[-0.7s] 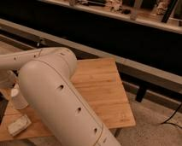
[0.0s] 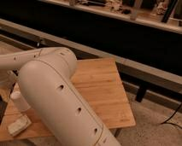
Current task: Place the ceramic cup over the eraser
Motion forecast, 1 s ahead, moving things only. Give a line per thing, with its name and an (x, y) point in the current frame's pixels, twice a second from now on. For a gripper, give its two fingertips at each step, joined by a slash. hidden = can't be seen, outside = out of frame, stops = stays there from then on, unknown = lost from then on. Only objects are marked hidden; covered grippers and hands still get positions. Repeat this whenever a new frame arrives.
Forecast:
robot's right gripper: (7, 103)/(23, 85) (11, 97)/(27, 79) (21, 93)/(41, 79)

